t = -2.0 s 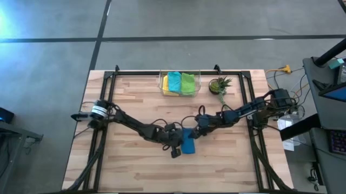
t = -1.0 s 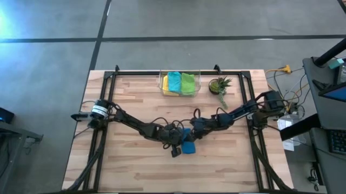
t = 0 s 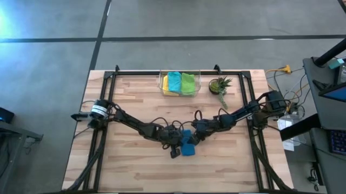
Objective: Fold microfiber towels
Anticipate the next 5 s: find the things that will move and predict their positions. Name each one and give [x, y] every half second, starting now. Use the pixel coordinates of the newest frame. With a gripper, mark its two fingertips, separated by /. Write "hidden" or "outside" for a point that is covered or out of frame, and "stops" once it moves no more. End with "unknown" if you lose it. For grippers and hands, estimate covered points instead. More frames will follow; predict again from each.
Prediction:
dark blue microfiber towel: [187, 142] [187, 142] [186, 141] [187, 130] [185, 101] [179, 82] [180, 79] [180, 80] [178, 82] [178, 83] [182, 82]
robot's left gripper: [180, 145]/[180, 145] [180, 146]/[180, 146] [180, 135]/[180, 135] [170, 130]/[170, 130] [157, 138]/[157, 138] [155, 137]/[155, 137] stops
robot's right gripper: [188, 143]/[190, 141] [189, 142]/[189, 142] [189, 142]/[189, 142] [187, 133]/[188, 133] [188, 99]/[188, 99] [181, 83]/[181, 83] [182, 78]/[182, 78] [185, 80]/[185, 80] [177, 79]/[177, 79] [183, 86]/[183, 86] [187, 82]/[187, 82]

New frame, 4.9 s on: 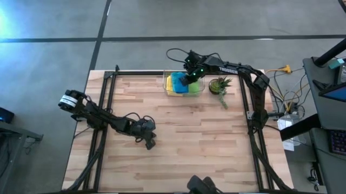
dark blue microfiber towel: [181, 82] [187, 82] [191, 82] [192, 82] stops
robot's left gripper: [156, 135]/[156, 135] [156, 135]/[156, 135] [156, 136]/[156, 136] [156, 136]/[156, 136] [156, 136]/[156, 136] [157, 136]/[157, 136] [158, 137]/[158, 137] [158, 137]/[158, 137] [161, 142]/[161, 142] [170, 99]/[170, 99] [120, 60]/[120, 60]
robot's right gripper: [185, 83]/[185, 83] [191, 81]/[191, 81] [193, 82]/[193, 82] [194, 81]/[197, 78] [192, 71]/[196, 68] [193, 85]/[194, 85] [192, 85]/[192, 85] [193, 86]/[193, 86] [189, 91]/[189, 91] [180, 94]/[180, 94] [250, 52]/[250, 52]

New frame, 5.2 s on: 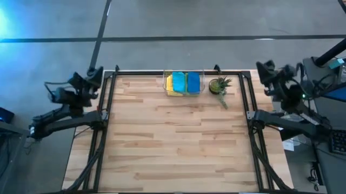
robot's left gripper: [112, 66]/[112, 66] [123, 85]/[123, 85] [133, 97]/[133, 97] [137, 103]/[137, 103] [138, 124]/[138, 124] stops
robot's right gripper: [256, 61]/[256, 61] [250, 77]/[250, 77] [239, 86]/[239, 86] [232, 98]/[232, 98] [227, 112]/[227, 112] stops

